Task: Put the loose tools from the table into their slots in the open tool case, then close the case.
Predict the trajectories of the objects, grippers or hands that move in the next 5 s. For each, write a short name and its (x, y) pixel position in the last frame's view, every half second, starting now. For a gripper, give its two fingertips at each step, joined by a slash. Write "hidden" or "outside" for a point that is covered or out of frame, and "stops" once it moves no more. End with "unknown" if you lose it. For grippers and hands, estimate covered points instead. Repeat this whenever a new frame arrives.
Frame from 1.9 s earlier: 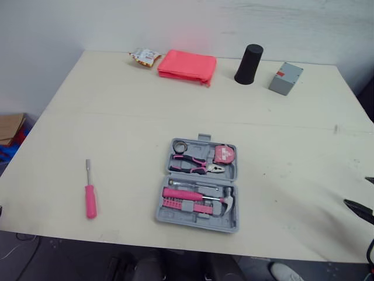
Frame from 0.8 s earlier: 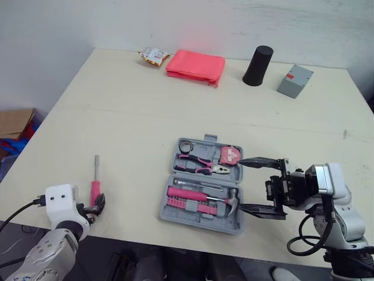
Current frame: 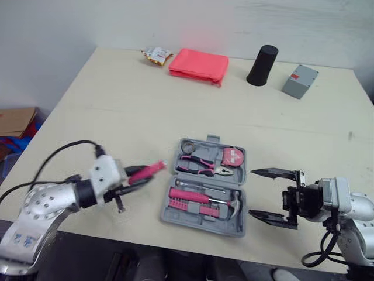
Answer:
pink-handled screwdriver: (148, 171) (179, 198) (203, 220) (203, 218) (196, 211) (198, 217) (198, 220) stops
left gripper: (150, 166)/(153, 177) (171, 192)/(172, 203) (189, 213)/(187, 223) (189, 212)/(188, 222) (181, 205)/(180, 215) (183, 207)/(182, 223) (191, 203)/(189, 220) (198, 208)/(197, 216) (201, 216)/(199, 220) (200, 214)/(197, 219) (192, 195)/(189, 200)
right gripper: (248, 211)/(250, 171) (256, 230)/(260, 189) (260, 243)/(267, 202) (257, 238)/(264, 198) (257, 241)/(263, 200) (259, 244)/(265, 203) (257, 242)/(263, 202) (256, 242)/(264, 203) (258, 239)/(266, 202) (259, 231)/(269, 197) (257, 209)/(270, 186)

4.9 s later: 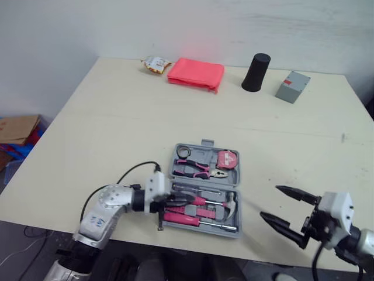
pink-handled screwdriver: (199, 222) (200, 224) (199, 221) (198, 213) (198, 211) (198, 209) (196, 208) (195, 195) (199, 183) hidden hidden
grey plastic tool case: (203, 190) (204, 191) (203, 187) (201, 181) (202, 178) (202, 177) (200, 176) (201, 161) (205, 153) (207, 163) (207, 170)
left gripper: (195, 197)/(192, 203) (180, 184)/(176, 189) (167, 173)/(165, 178) (155, 161)/(159, 169) (155, 148)/(169, 157) (160, 151)/(174, 154) (167, 154)/(177, 152) (170, 138)/(176, 138) (168, 129)/(172, 135) (167, 136)/(170, 142) (169, 132)/(171, 135)
right gripper: (259, 212)/(275, 187) (245, 195)/(251, 185) (245, 186)/(248, 181) (255, 183)/(259, 177) (238, 166)/(250, 161) (231, 161)/(244, 159) (229, 159)/(238, 160) (231, 146)/(238, 146) (236, 141)/(243, 138) (241, 168)/(247, 164) (245, 202)/(248, 198)

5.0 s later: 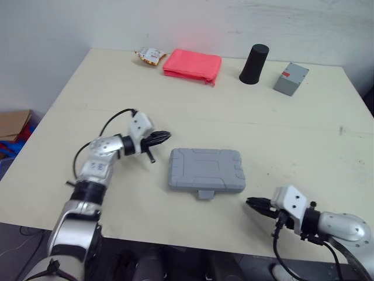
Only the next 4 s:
grey plastic tool case: (207, 170) (205, 166) (204, 166) (202, 167) (199, 167) (197, 167) stops
left gripper: (169, 132)/(171, 135) (177, 148)/(179, 150) (165, 148)/(167, 150) (180, 152)/(183, 154) (196, 156)/(198, 158) (212, 159)/(213, 163) (183, 153)/(188, 164) (153, 148)/(162, 165) (124, 142)/(136, 166)
right gripper: (245, 202)/(248, 198) (234, 180)/(237, 177) (240, 155)/(243, 152) (231, 162)/(234, 159) (222, 170)/(225, 167) (214, 178)/(217, 175) (235, 179)/(239, 170) (255, 180)/(262, 164) (276, 181)/(285, 159)

